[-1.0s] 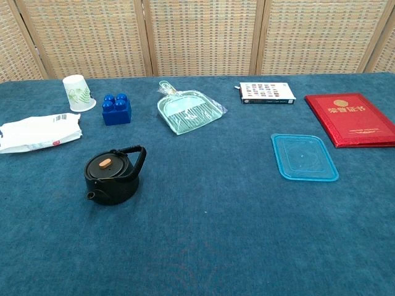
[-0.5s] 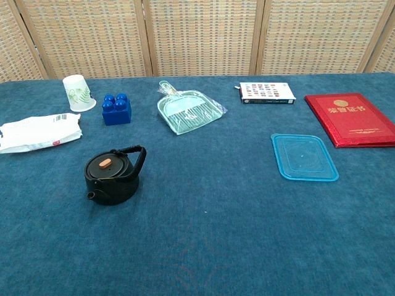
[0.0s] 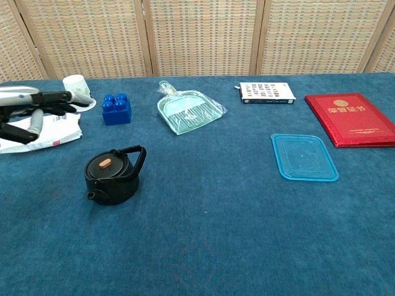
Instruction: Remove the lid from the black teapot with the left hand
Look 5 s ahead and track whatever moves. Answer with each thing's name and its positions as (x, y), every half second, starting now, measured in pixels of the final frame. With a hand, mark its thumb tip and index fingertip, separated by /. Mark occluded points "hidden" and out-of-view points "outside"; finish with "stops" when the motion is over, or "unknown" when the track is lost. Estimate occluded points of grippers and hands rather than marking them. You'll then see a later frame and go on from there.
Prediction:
black teapot: (114, 176) (114, 176) (113, 177) (108, 189) (100, 197) stops
black teapot lid with wooden knob: (106, 166) (106, 166) (106, 166) (102, 176) (96, 184) stops
left robot hand: (39, 111)/(93, 101) (96, 131)/(140, 123) (116, 144)/(161, 138) (111, 162)/(164, 159) (97, 172)/(150, 149) (84, 171)/(121, 126) (67, 180)/(89, 160) (77, 186)/(92, 170) (83, 186)/(94, 174) (87, 187)/(98, 177) (90, 185)/(99, 178)

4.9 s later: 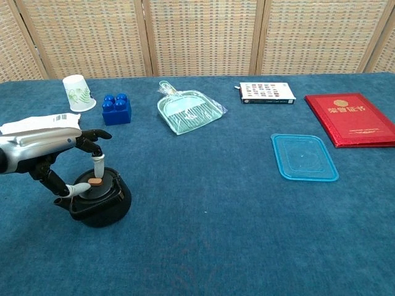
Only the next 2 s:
black teapot lid with wooden knob: (95, 184) (92, 183) (84, 161) (56, 151) (60, 172)
left robot hand: (90, 185)/(99, 178) (90, 181)/(96, 175) (81, 158)/(87, 152) (53, 148)/(59, 142) (55, 159)/(72, 137)

